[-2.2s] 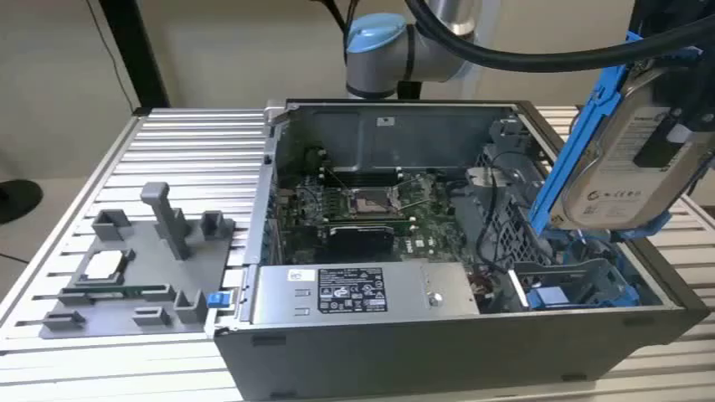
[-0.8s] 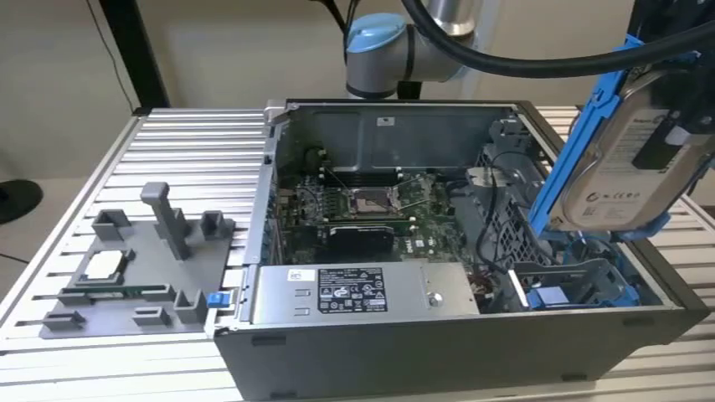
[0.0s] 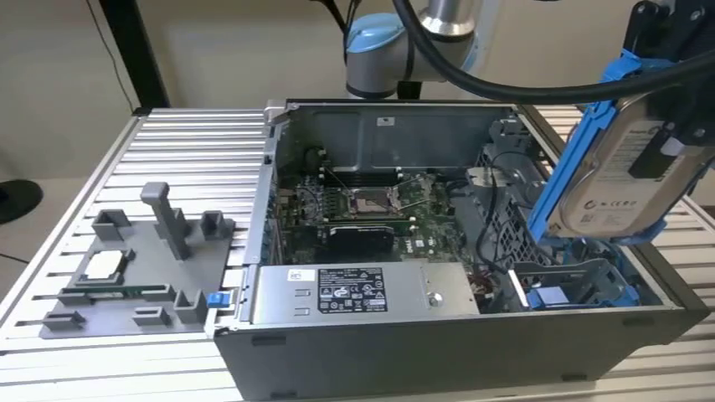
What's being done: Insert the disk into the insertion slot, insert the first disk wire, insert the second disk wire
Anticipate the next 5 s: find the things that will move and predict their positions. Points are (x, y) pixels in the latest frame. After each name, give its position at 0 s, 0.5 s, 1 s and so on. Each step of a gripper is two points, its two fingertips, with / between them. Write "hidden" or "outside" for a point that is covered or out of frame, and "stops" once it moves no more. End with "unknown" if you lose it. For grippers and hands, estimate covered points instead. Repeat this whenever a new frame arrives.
hard disk in blue caddy: (630, 156) (629, 160) (628, 163) (628, 165) (628, 165) (627, 167) (626, 172) (623, 180) (620, 187) (616, 192) (613, 197)
gripper: (634, 160)/(634, 160) (633, 165)/(633, 165) (632, 169)/(632, 169) (632, 171)/(632, 171) (632, 171)/(632, 171) (631, 171)/(631, 171) (631, 177)/(631, 177) (629, 185)/(629, 185) (626, 193)/(626, 193) (622, 201)/(622, 201) (618, 207)/(618, 207)

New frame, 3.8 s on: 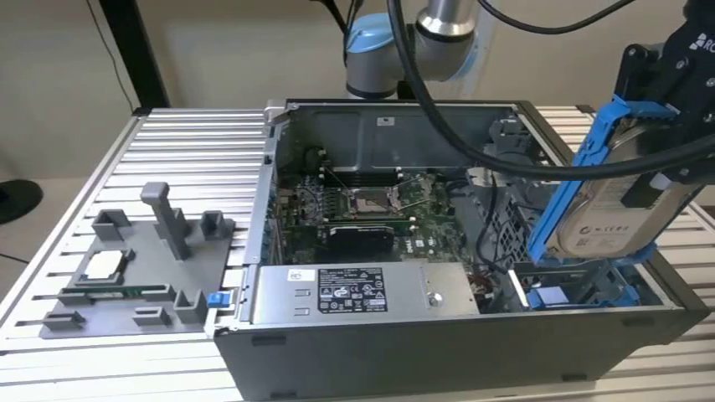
hard disk in blue caddy: (621, 185) (618, 190) (614, 195) (611, 200) (607, 205) (606, 209) (607, 212) (604, 217) (601, 222) (599, 229) (595, 235)
gripper: (627, 190)/(627, 190) (624, 198)/(624, 198) (620, 205)/(620, 205) (616, 209)/(616, 209) (611, 211)/(611, 211) (608, 210)/(608, 210) (609, 215)/(609, 215) (605, 221)/(605, 221) (604, 225)/(604, 225) (600, 229)/(600, 229) (595, 236)/(595, 236)

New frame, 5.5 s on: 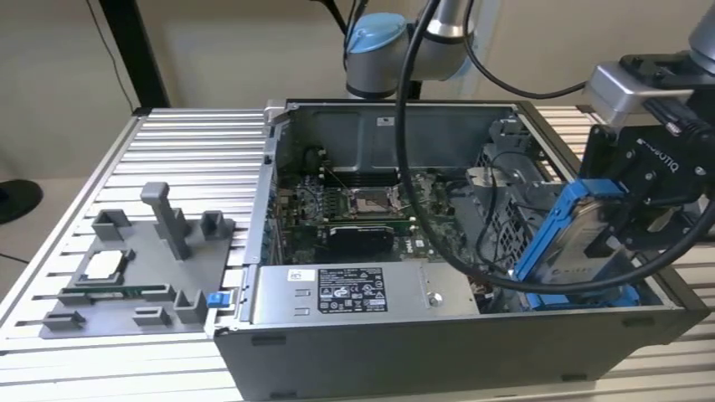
hard disk in blue caddy: (590, 242) (583, 253) (576, 265) (569, 276) (563, 287) (557, 297) stops
gripper: (591, 242)/(591, 242) (587, 248)/(587, 248) (584, 252)/(584, 252) (569, 211)/(616, 282) (571, 209)/(618, 280) (576, 201)/(625, 272) (579, 195)/(631, 266) (580, 195)/(631, 266) (579, 193)/(630, 264) (578, 190)/(629, 259) (574, 186)/(624, 254)

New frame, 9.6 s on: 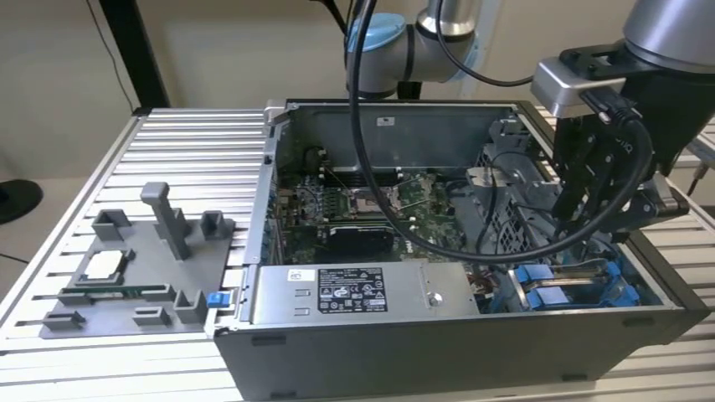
gripper: (553, 187)/(601, 252) (553, 187)/(601, 251) (554, 185)/(601, 249) (554, 184)/(601, 248) (555, 183)/(602, 247) (554, 185)/(600, 249) (568, 222)/(568, 222) stops

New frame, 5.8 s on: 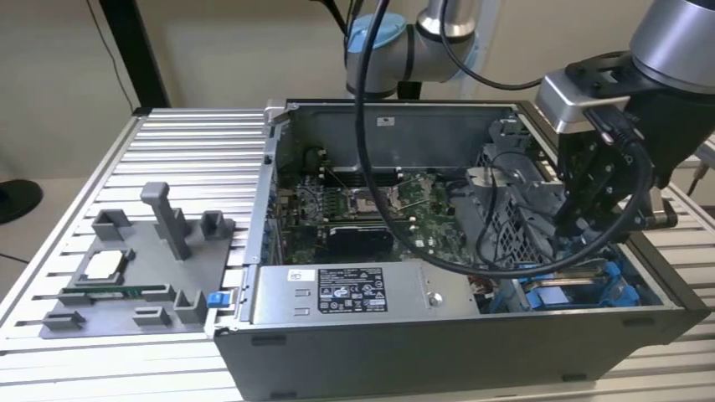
gripper: (568, 227)/(568, 227) (574, 236)/(574, 236) (580, 245)/(580, 245) (585, 253)/(585, 253) (592, 256)/(592, 256) (596, 257)/(596, 257) (595, 256)/(595, 256) stops

